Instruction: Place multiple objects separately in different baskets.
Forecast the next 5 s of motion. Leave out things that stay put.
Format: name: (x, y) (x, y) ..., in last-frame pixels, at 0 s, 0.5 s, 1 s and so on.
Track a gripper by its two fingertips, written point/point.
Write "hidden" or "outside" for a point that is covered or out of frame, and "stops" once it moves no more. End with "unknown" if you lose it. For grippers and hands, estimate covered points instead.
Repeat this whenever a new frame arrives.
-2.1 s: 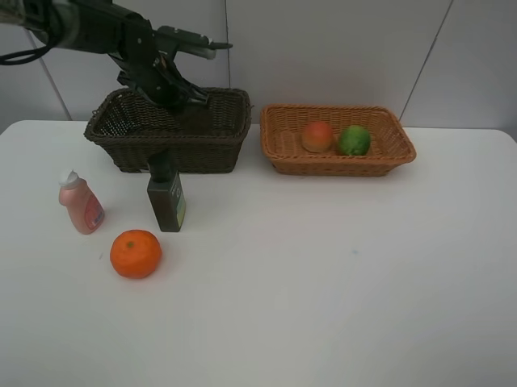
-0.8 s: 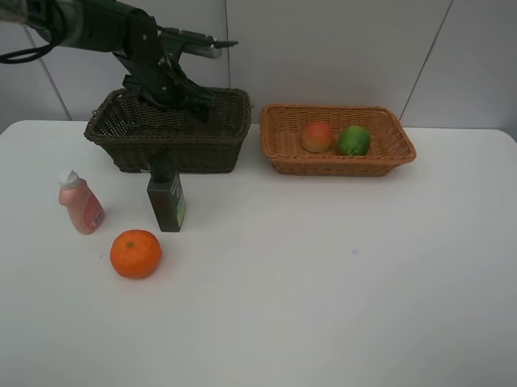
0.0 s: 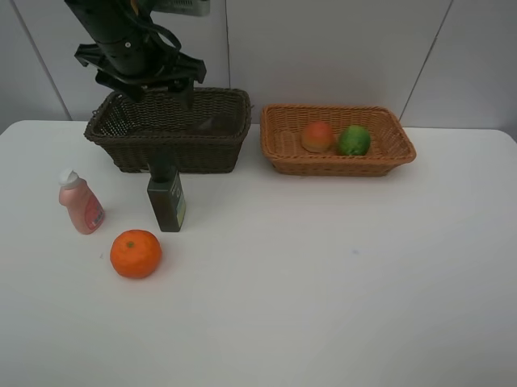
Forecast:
dark green pump bottle: (166, 194) (166, 194) (166, 194) (166, 194) (166, 194) (166, 194) (166, 194) (165, 191) (150, 163) (135, 135) (130, 116)
black robot gripper: (137, 102)/(188, 108) (121, 139)/(181, 141) (114, 160)/(175, 160) (124, 168)/(182, 172) (134, 178)/(190, 184) (136, 190)/(190, 193) (142, 195)/(184, 195) (150, 189)/(177, 191) (132, 158)/(162, 160) (114, 127)/(147, 130) (110, 109)/(142, 112)

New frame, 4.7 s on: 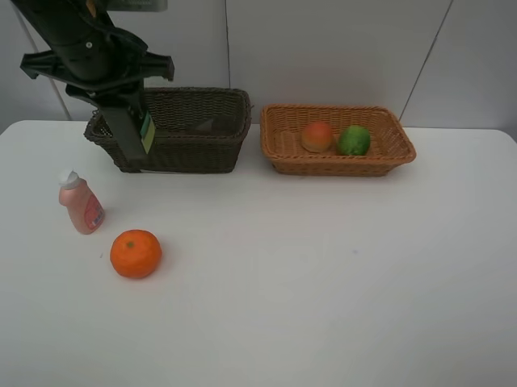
dark green pump bottle: (128, 123) (132, 111) (136, 103) (145, 109) (152, 113) stops
black robot gripper: (106, 114)/(141, 117) (113, 105)/(142, 108) (121, 101)/(146, 104) (129, 111)/(155, 113) (131, 114)/(161, 115) (113, 102)/(159, 102) (93, 111)/(144, 114) (48, 147)/(106, 159) (40, 161)/(96, 168) (57, 180)/(109, 186) (62, 199)/(112, 205)

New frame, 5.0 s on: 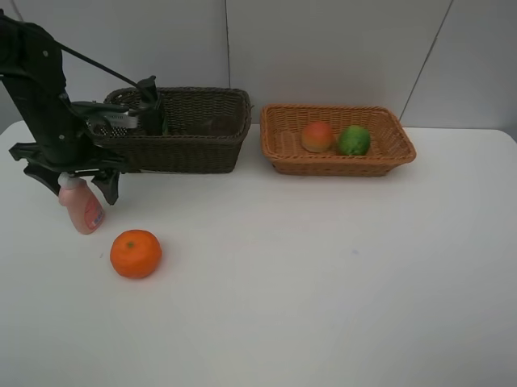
pink bottle with white cap: (82, 204) (82, 204) (83, 205) (83, 205) (84, 203) (82, 192) (91, 154) (123, 118) (158, 96) (169, 115) (168, 125)
black robot gripper: (62, 198)/(112, 205) (61, 205)/(110, 211) (69, 201)/(97, 209) (70, 201)/(97, 209) (70, 199)/(98, 208) (68, 188)/(96, 196) (76, 148)/(107, 157) (107, 111)/(137, 120) (144, 90)/(169, 96) (157, 108)/(179, 115) (150, 114)/(185, 119)

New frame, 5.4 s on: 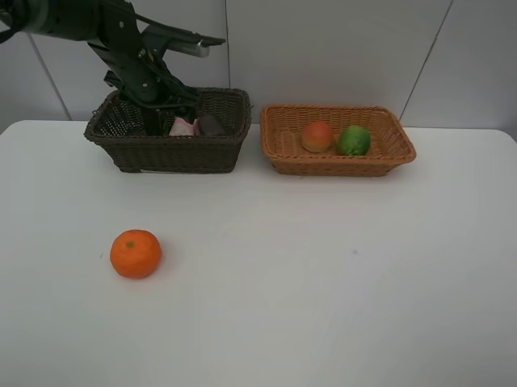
black robot gripper: (146, 113)/(191, 123) (131, 117)/(179, 130) (120, 163)/(169, 181) (118, 217)/(168, 239) (112, 227)/(163, 249) (104, 230)/(153, 254) (106, 236)/(153, 260) (108, 236)/(154, 260) (111, 239)/(154, 263) (113, 243)/(155, 267) (114, 245)/(153, 269)

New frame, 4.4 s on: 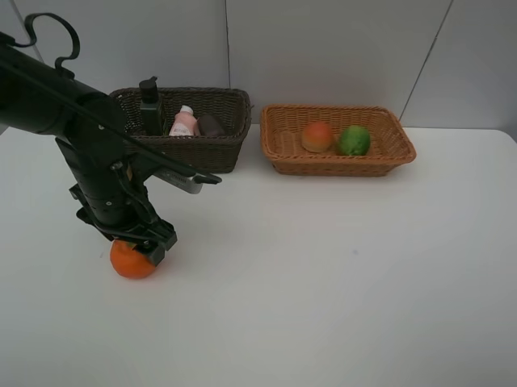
orange: (136, 254) (136, 254) (136, 254) (136, 254) (136, 254) (135, 251) (137, 228) (178, 169) (260, 133) (293, 118) (299, 128)
black robot gripper: (113, 242)/(155, 266) (114, 245)/(154, 269) (115, 247)/(152, 271) (115, 250)/(150, 274) (115, 250)/(150, 274) (114, 247)/(150, 271) (115, 224)/(155, 247) (156, 166)/(199, 185) (240, 130)/(280, 145) (275, 117)/(311, 128) (284, 128)/(314, 139)

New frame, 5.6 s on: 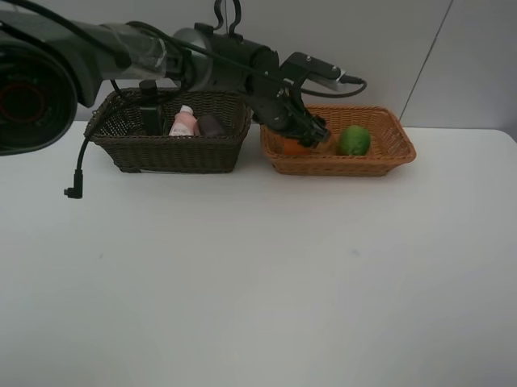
orange: (296, 140) (286, 136) stops
black robot gripper: (279, 135)/(313, 147) (275, 124)/(313, 137) (233, 76)/(280, 96) outside outside outside outside outside outside outside outside

